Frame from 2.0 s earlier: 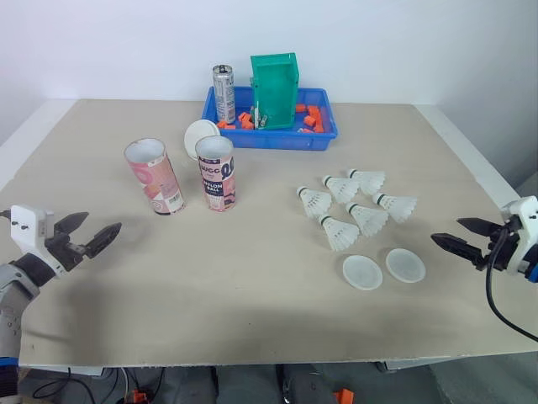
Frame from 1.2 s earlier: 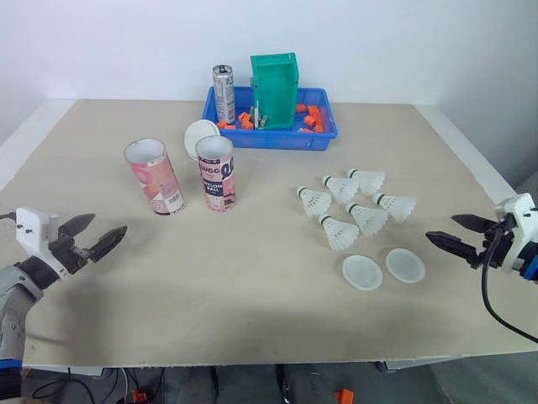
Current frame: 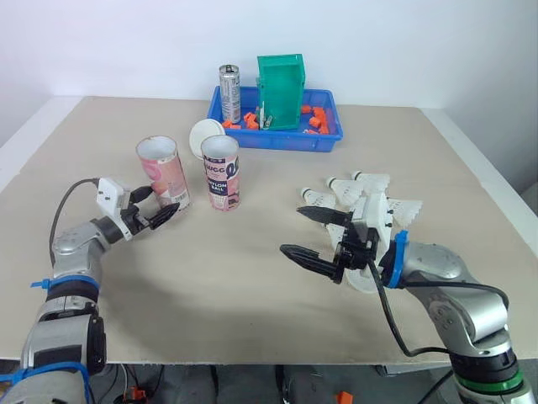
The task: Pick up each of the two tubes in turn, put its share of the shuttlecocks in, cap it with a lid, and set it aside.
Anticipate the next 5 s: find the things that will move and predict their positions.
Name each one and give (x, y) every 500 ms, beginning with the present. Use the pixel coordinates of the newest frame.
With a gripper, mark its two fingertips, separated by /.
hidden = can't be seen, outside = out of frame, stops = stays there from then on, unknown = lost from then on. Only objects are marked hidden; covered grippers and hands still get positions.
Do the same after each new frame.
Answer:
pink tube with cross pattern: (164, 173) (168, 173) (172, 172) (166, 202) (181, 227) (197, 247) stops
white shuttlecock: (342, 234) (342, 234) (342, 234) (344, 235) (344, 236) (344, 235) (347, 229) (350, 223) (256, 205) (229, 225) hidden
left gripper: (154, 188)/(180, 203) (167, 185)/(195, 199) (171, 183)/(198, 196) (172, 211)/(184, 237) (182, 234)/(184, 263) (192, 251)/(188, 282) stops
right gripper: (296, 210)/(280, 247) (293, 211)/(274, 251) (294, 211)/(276, 251) (325, 225)/(303, 259) (344, 234)/(316, 258) (356, 239)/(325, 254) (349, 232)/(330, 239) (343, 226)/(335, 225) (258, 217)/(254, 223) (233, 225)/(240, 251) (310, 214)/(296, 230)

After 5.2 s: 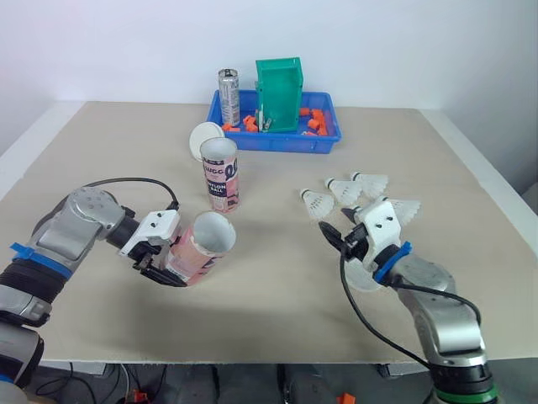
white shuttlecock: (317, 203) (320, 204) (319, 201) (292, 201) (250, 201) (225, 231) (210, 243) stops
white shuttlecock: (371, 221) (374, 223) (374, 223) hidden hidden (374, 223) (374, 223) (375, 223) (378, 224) (376, 224) (344, 219)
right gripper: (341, 210)/(319, 222) (327, 212)/(303, 223) (317, 207)/(304, 211) (291, 208)/(285, 211) (255, 213)/(250, 221) (234, 226)/(245, 255) (314, 227)/(310, 255) (392, 233)/(371, 249) (381, 233)/(360, 245) (376, 228)/(358, 235) (350, 228)/(343, 230)

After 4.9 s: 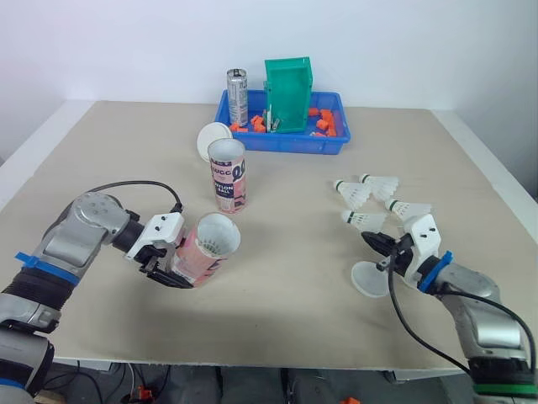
pink tube with cross pattern: (205, 250) (206, 249) (206, 249) (205, 248) (204, 249) (203, 250) (220, 245) (251, 240) (271, 244) (279, 244) (277, 244)
white shuttlecock: (365, 222) (262, 205) (244, 217) (225, 230) (214, 238) hidden (225, 234) (252, 229) (272, 234) (279, 236) (278, 235)
translucent round plastic lid: (371, 279) (373, 279) (372, 279) (371, 279) (371, 279) (371, 279) (372, 280) (373, 282) (373, 280) (368, 274) (363, 270)
left gripper: (199, 255)/(194, 287) (201, 253)/(196, 285) (200, 253)/(195, 285) (200, 253)/(195, 285) (199, 254)/(194, 285) (198, 254)/(194, 285) (218, 253)/(216, 284) (255, 250)/(256, 281) (276, 250)/(279, 279) (284, 250)/(288, 279) (283, 250)/(286, 279)
right gripper: (368, 232)/(361, 233) (277, 212)/(273, 220) (251, 215)/(250, 222) (226, 219)/(227, 225) (207, 230)/(209, 235) (201, 229)/(204, 234) (257, 210)/(262, 223) (343, 223)/(351, 247) (355, 251)/(364, 274) (354, 260)/(362, 283) (354, 243)/(361, 264)

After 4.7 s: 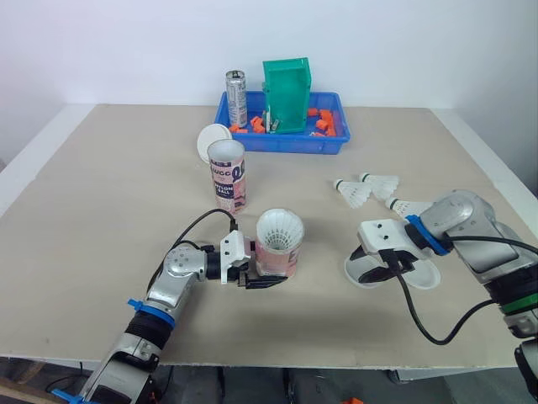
pink tube with navy lettering: (228, 176) (225, 177) (224, 177) (222, 178) (220, 178) (219, 178) stops
translucent round plastic lid: (365, 270) (362, 270) (360, 266) (345, 241) (303, 211) (272, 215) (275, 215) (280, 220) (277, 223) stops
left gripper: (284, 250)/(288, 279) (282, 250)/(286, 279) (281, 249)/(285, 278) (280, 248)/(283, 277) (278, 247)/(281, 276) (277, 248)/(280, 277) (276, 249)/(279, 277) stops
right gripper: (350, 258)/(358, 281) (356, 233)/(363, 253) (351, 243)/(354, 253) (335, 222)/(336, 227) (293, 188)/(294, 193) (258, 192)/(261, 198) (259, 194)/(262, 199) (264, 198)/(267, 203) (254, 201)/(268, 220) (257, 196)/(267, 213) (267, 220)/(270, 225)

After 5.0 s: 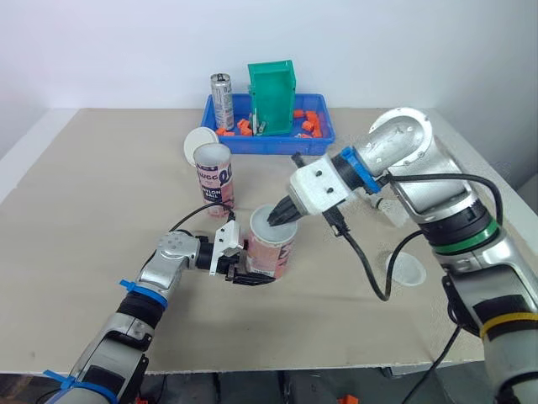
pink tube with cross pattern: (271, 243) (266, 245) (266, 246) (267, 244) (267, 242) (254, 237) (242, 238) (253, 227) (354, 180) (491, 156) (493, 198)
translucent round plastic lid: (273, 224) (267, 224) (267, 225) (268, 223) (268, 220) (253, 214) (236, 218) (248, 206) (367, 151) (518, 122) (517, 170)
left gripper: (273, 250)/(276, 279) (270, 251)/(272, 279) (269, 248)/(272, 285) (244, 241)/(248, 281) (208, 228)/(214, 269) (198, 224)/(207, 267) (196, 225)/(204, 269) (201, 223)/(209, 268) (230, 209)/(240, 250) (273, 188)/(290, 223) (283, 184)/(302, 215)
right gripper: (267, 220)/(270, 225) (261, 221)/(264, 226) (300, 199)/(300, 232) (307, 208)/(303, 250) (290, 230)/(283, 270) (267, 229)/(260, 267) (253, 232)/(247, 271) (260, 227)/(253, 257) (351, 193)/(339, 206) (479, 174)/(461, 178) (482, 214)/(456, 219)

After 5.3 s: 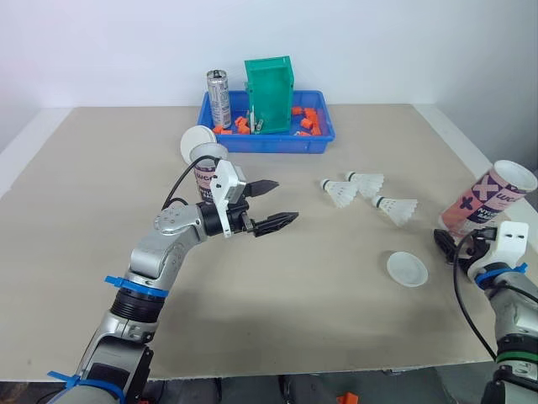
pink tube with cross pattern: (487, 200) (488, 201) (490, 203) stops
pink tube with navy lettering: (211, 181) (214, 180) (216, 180) (219, 179) (219, 179) (222, 179) (229, 176) (228, 173) (208, 189) (202, 232) (202, 244)
translucent round plastic lid: (515, 175) (518, 177) (520, 178) (522, 180) (523, 181) (525, 182) (527, 182) (527, 183) (522, 180) (530, 183) (526, 179)
left gripper: (279, 183)/(299, 214) (247, 194)/(269, 218) (215, 204)/(239, 223) (182, 214)/(208, 227) (194, 200)/(216, 218) (216, 190)/(239, 207) (228, 188)/(251, 204) (227, 185)/(250, 201) (212, 203)/(219, 231) (199, 239)/(198, 267) (198, 252)/(195, 282)
right gripper: (470, 224)/(435, 230) (426, 217)/(394, 230) (382, 210)/(354, 230) (338, 204)/(314, 231) (311, 206)/(288, 238) (306, 206)/(282, 240) (307, 205)/(283, 240) (314, 202)/(289, 237) (374, 205)/(342, 211) (354, 200)/(328, 210) (348, 195)/(336, 199)

